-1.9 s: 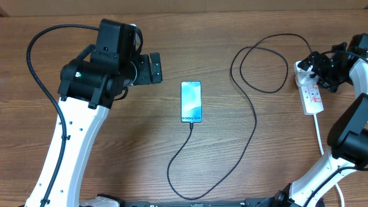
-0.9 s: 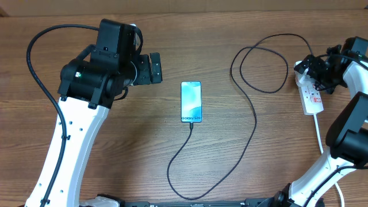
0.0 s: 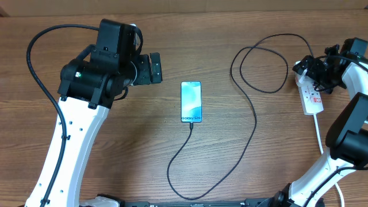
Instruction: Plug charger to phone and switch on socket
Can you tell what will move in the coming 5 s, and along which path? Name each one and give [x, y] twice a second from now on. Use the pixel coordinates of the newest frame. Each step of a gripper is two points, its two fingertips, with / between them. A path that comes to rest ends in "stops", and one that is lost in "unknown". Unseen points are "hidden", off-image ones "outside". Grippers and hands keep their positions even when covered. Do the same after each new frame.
robot's right gripper: [293, 70]/[312, 84] [292, 71]/[312, 84] [292, 72]/[312, 85] [299, 74]/[316, 89] [301, 71]/[317, 87] [297, 68]/[313, 82] stops

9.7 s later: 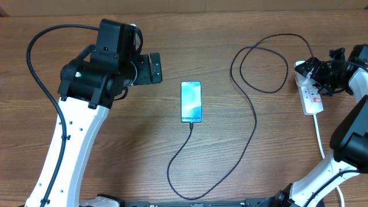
robot's left gripper: [123, 70]/[157, 67] [123, 70]/[157, 67] [123, 70]/[157, 67] [123, 70]/[157, 67] [123, 70]/[157, 67] [123, 70]/[157, 67] [123, 70]/[157, 67] [123, 70]/[157, 67] [123, 70]/[157, 67] [112, 76]/[147, 72] [86, 99]/[119, 91]
robot's right gripper: [295, 70]/[312, 84] [296, 70]/[312, 84] [299, 68]/[313, 83] [307, 65]/[322, 81] [323, 62]/[338, 81] [328, 73]/[346, 95] [324, 81]/[344, 105] [328, 75]/[347, 98] stops

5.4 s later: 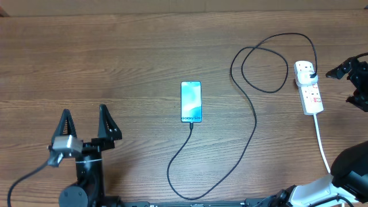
robot's left gripper: [69, 109]/[103, 104] [77, 118]/[109, 112] [87, 124]/[118, 120] stops
robot's right gripper: [328, 76]/[348, 98] [328, 76]/[348, 98] [328, 76]/[348, 98] [328, 76]/[348, 99] [328, 76]/[348, 98] [328, 76]/[348, 98] [335, 65]/[355, 87] [338, 40]/[363, 58] [304, 30]/[336, 39] [298, 42]/[332, 48] [287, 60]/[320, 58]

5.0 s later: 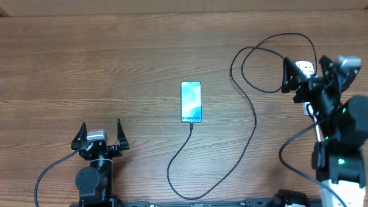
robot's right gripper: [287, 60]/[320, 58] [276, 83]/[310, 75] [272, 99]/[305, 91] [265, 110]/[296, 103] [263, 116]/[293, 111] [262, 118]/[292, 113] [266, 116]/[296, 114] [266, 116]/[296, 114] [258, 120]/[289, 112] stops

